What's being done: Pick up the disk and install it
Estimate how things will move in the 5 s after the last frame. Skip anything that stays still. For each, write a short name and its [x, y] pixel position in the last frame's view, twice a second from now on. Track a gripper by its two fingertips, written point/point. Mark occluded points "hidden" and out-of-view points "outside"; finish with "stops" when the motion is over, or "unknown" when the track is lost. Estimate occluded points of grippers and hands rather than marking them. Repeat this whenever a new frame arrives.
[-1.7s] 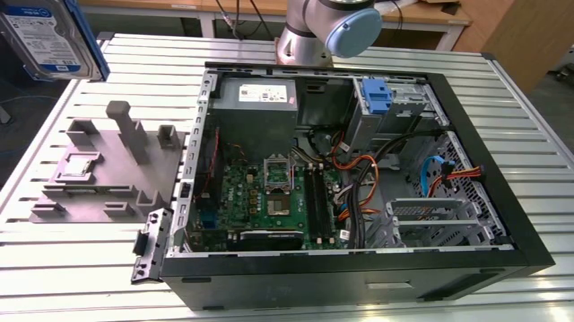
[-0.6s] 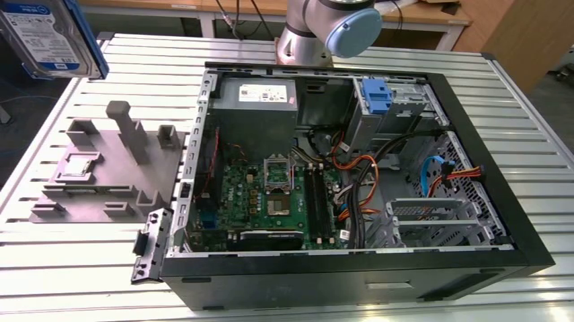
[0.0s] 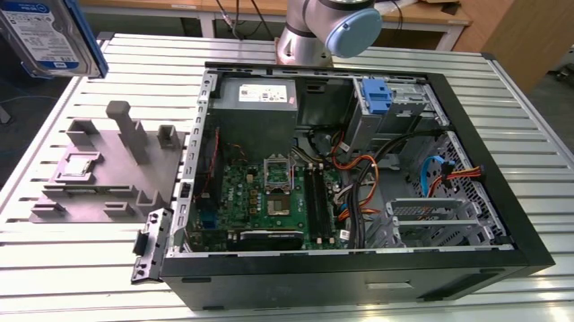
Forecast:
hard drive in blue caddy: [47, 32] [46, 32] [46, 30] [45, 30] [45, 29] [45, 29] [43, 25] [41, 22] [39, 19] [38, 16] [37, 12]
gripper: [7, 1]/outside outside outside outside outside outside outside outside outside outside outside

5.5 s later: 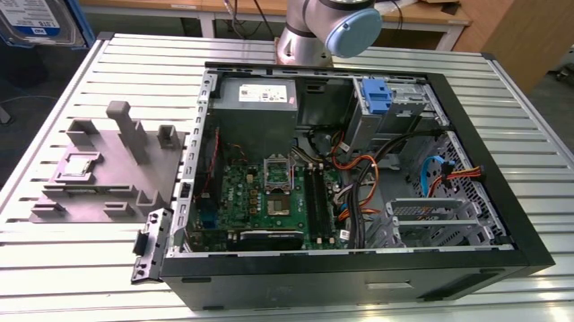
hard drive in blue caddy: [37, 9] [38, 9] [39, 9] [41, 10] [42, 10] [44, 10] [46, 11] [48, 12] [50, 12] [53, 12] [55, 12]

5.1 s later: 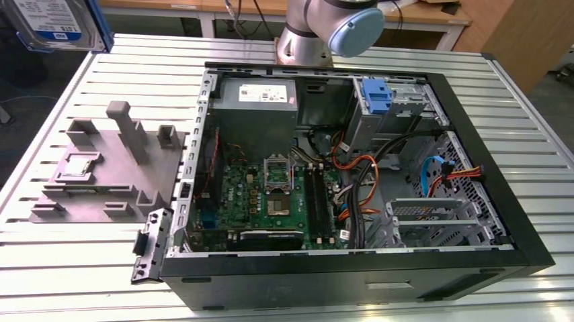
hard drive in blue caddy: [56, 13] [59, 13] [62, 13] [65, 13] [66, 14] [67, 14] [68, 14] [69, 14] [72, 15] [75, 15] [78, 15]

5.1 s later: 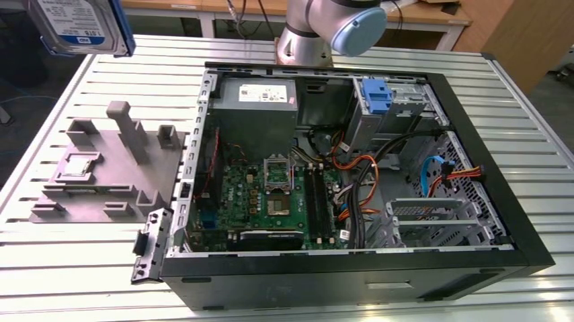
hard drive in blue caddy: [79, 15] [78, 16] [79, 16] [81, 16] [82, 16] [86, 16] [89, 16] [91, 16] [94, 16] [97, 16] [101, 16]

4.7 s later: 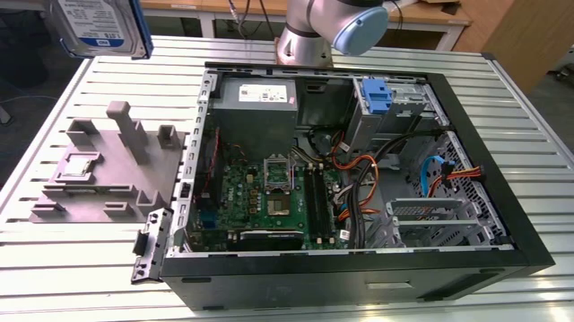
hard drive in blue caddy: [99, 16] [102, 16] [106, 16] [109, 16] [110, 16] [111, 16] [112, 16] [115, 16] stops

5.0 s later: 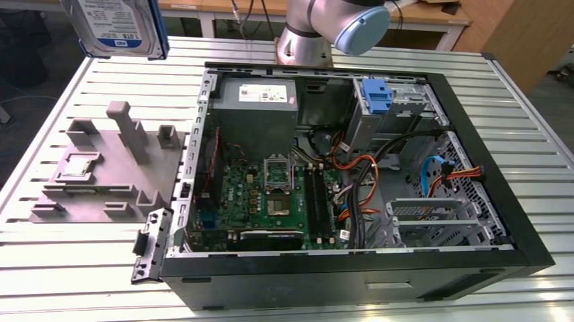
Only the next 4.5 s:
hard drive in blue caddy: [117, 16] [121, 16] [125, 16] [126, 16] [128, 17] stops

